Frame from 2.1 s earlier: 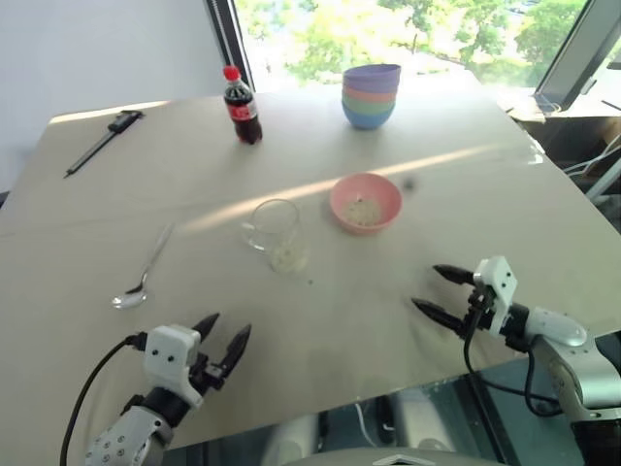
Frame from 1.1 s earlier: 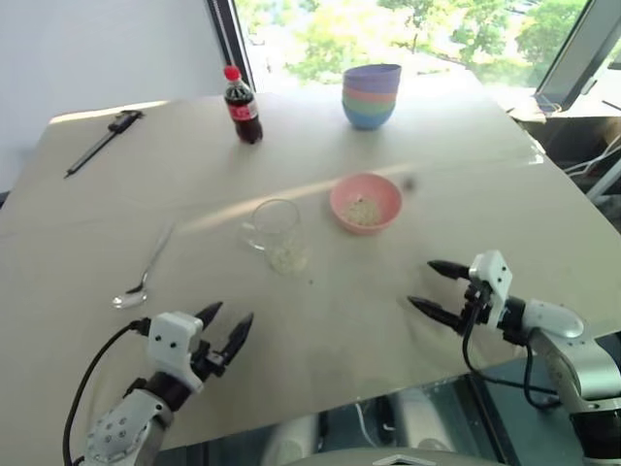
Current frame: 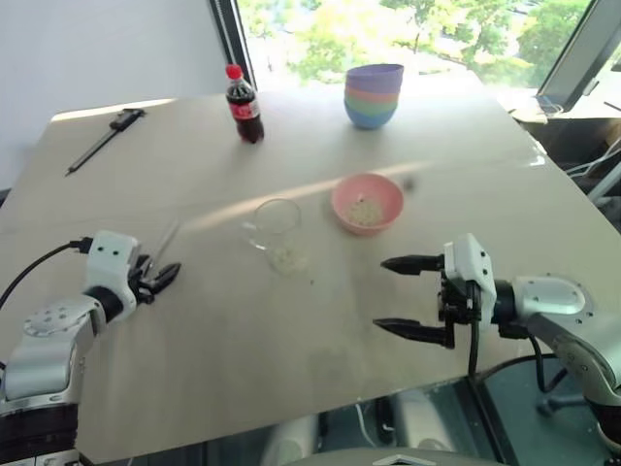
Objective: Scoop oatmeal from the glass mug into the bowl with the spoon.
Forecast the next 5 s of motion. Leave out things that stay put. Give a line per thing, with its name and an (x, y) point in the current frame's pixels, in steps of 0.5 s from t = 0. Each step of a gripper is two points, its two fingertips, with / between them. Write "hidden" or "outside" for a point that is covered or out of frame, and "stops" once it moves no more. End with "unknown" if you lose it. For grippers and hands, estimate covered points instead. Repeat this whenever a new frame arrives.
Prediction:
metal spoon: (148, 269) (145, 270) (142, 271) (146, 222) (202, 98) (287, 118) (294, 132) (310, 121) (329, 109) (347, 96) (352, 99)
left gripper: (149, 255)/(180, 263) (146, 261)/(167, 266) (141, 270)/(151, 273) (145, 225)/(150, 227) (199, 104)/(205, 109) (282, 122)/(287, 128) (285, 138)/(289, 144) (263, 166)/(273, 174) (234, 200)/(251, 208) (205, 233)/(228, 243) (225, 226)/(244, 238)
right gripper: (380, 264)/(373, 321) (380, 256)/(372, 311) (381, 249)/(371, 303) (375, 199)/(360, 245) (360, 91)/(332, 116) (314, 84)/(293, 89) (307, 83)/(290, 85) (323, 71)/(317, 73) (348, 58)/(343, 60) (373, 44)/(369, 47) (377, 46)/(373, 49)

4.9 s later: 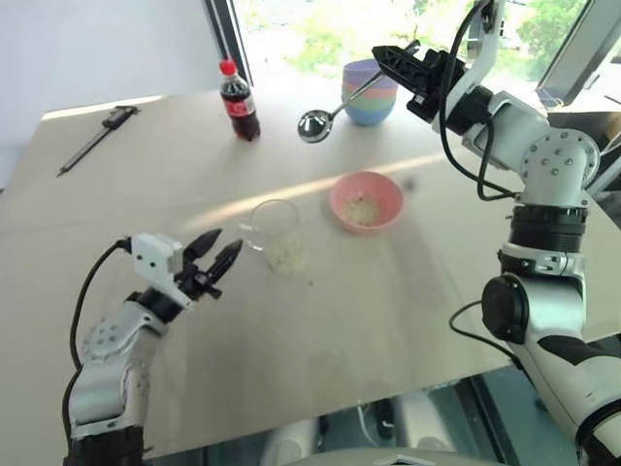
metal spoon: (350, 99) (357, 97) (343, 106) (307, 159) (291, 200) (288, 209) (306, 189) (323, 167) (334, 152) (344, 137) (363, 132)
glass mug: (278, 237) (278, 237) (274, 244) (278, 212) (279, 209) (278, 212) (278, 211) (278, 211) (277, 211) (275, 211) (269, 212)
spoonful of oatmeal: (287, 258) (287, 258) (282, 268) (280, 236) (274, 235) (274, 234) (280, 218) (286, 202) (295, 182) (304, 161) (327, 166)
left gripper: (221, 229)/(243, 240) (238, 212)/(251, 230) (243, 220)/(247, 226) (244, 185)/(249, 190) (245, 178)/(250, 184) (245, 179)/(250, 184) (245, 179)/(250, 184) (245, 179)/(250, 184) (243, 181)/(248, 186) (240, 184)/(245, 188) (234, 188)/(239, 192)
right gripper: (376, 47)/(372, 49) (382, 45)/(378, 48) (364, 52)/(360, 55) (313, 108)/(309, 111) (285, 160)/(281, 164) (287, 170)/(283, 173) (314, 149)/(310, 152) (338, 129)/(334, 132) (354, 113)/(350, 116) (370, 97)/(366, 100) (388, 93)/(385, 96)

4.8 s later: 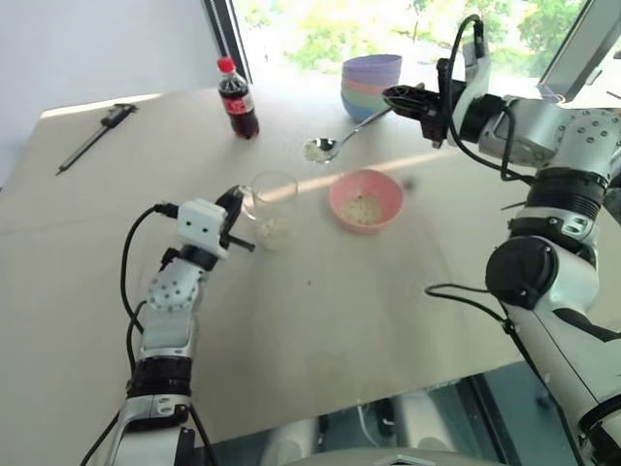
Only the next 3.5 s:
metal spoon: (355, 129) (374, 137) (374, 152) (334, 127) (289, 154) (273, 204) (272, 215) (276, 215)
glass mug: (273, 211) (264, 215) stops
spoonful of oatmeal: (314, 151) (345, 187) (356, 206) stops
left gripper: (238, 185)/(243, 189) (229, 193)/(234, 197) (225, 196)/(230, 200) (225, 197)/(230, 201) (225, 200)/(230, 204) (225, 202)/(230, 206) (219, 211)/(234, 217) (209, 224)/(237, 233)
right gripper: (386, 90)/(382, 93) (392, 98)/(388, 101) (379, 118)/(376, 123) (347, 83)/(343, 88) (302, 104)/(298, 107) (287, 119)/(260, 126) (303, 98)/(263, 109) (327, 90)/(290, 102)

